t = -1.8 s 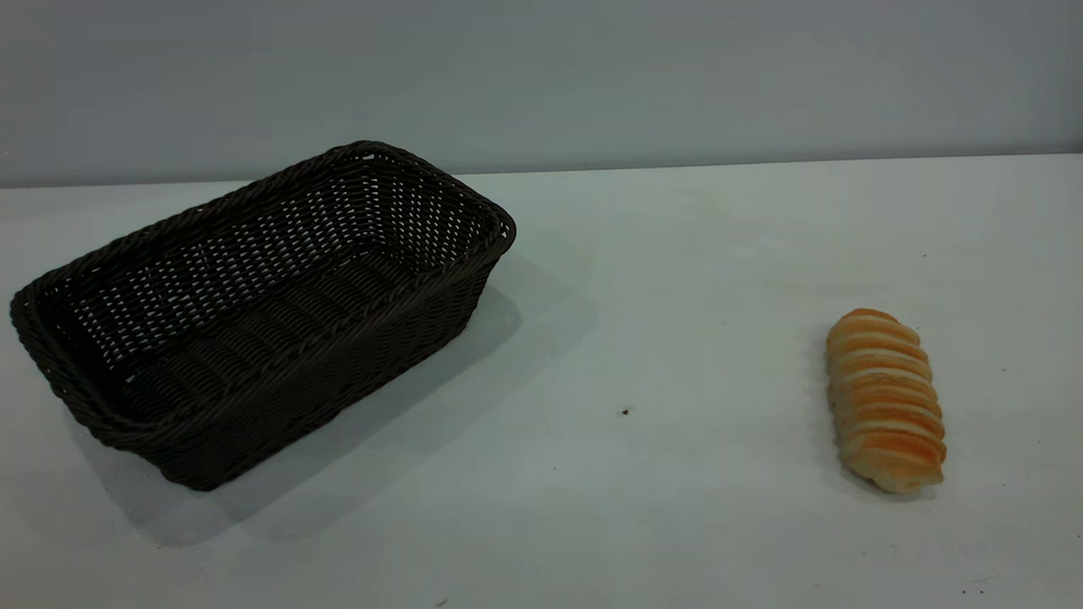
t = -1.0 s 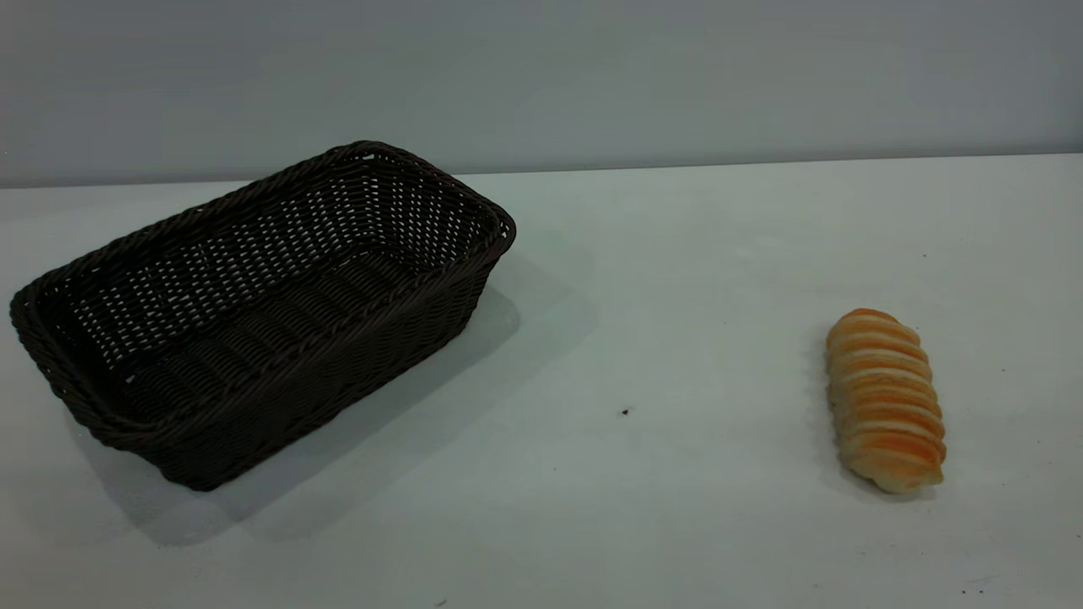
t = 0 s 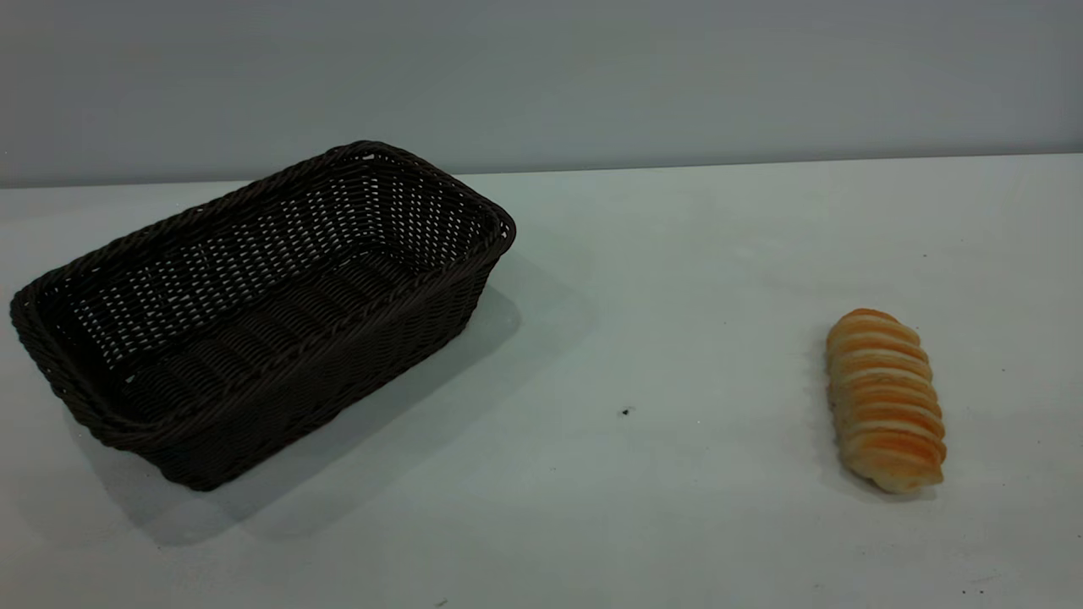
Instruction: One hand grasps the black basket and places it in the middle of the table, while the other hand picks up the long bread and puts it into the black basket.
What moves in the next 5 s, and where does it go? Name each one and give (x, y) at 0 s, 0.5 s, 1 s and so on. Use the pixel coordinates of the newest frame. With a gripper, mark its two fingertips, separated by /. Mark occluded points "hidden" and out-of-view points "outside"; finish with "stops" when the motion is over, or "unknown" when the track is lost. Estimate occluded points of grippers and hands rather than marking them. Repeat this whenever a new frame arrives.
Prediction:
black wicker basket: (264, 313) (264, 313) (264, 313) (264, 313) (264, 313) (274, 309) (302, 299) (330, 290) (438, 225) (524, 275) (532, 299)
robot's left gripper: outside outside outside outside outside outside/(35, 343) (71, 409)/(148, 364) (178, 405)/(195, 393) (254, 301)/(271, 293) (363, 344)/(378, 338) (340, 353)/(356, 348)

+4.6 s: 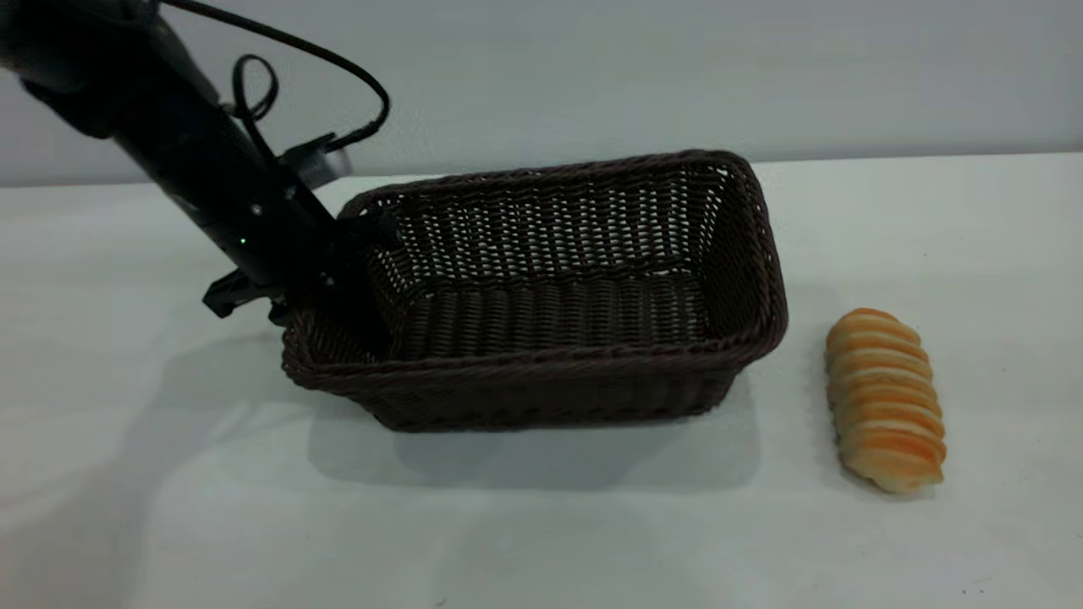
black wicker basket: (538, 293) (531, 300) (523, 308) (516, 315) stops
long ridged bread: (885, 399) (885, 399) (885, 399) (885, 399) (889, 398) (894, 397) (886, 283) (668, 292) (628, 331) stops
robot's left gripper: (369, 351)/(383, 345) (340, 353)/(356, 349) (289, 287)/(366, 268) (187, 57)/(259, 44) outside outside outside outside outside outside outside
robot's right gripper: outside outside outside outside (965, 309)/(1046, 310) (887, 441)/(950, 432) (905, 313)/(911, 312) (646, 200)/(673, 196) (759, 172)/(803, 169) outside outside

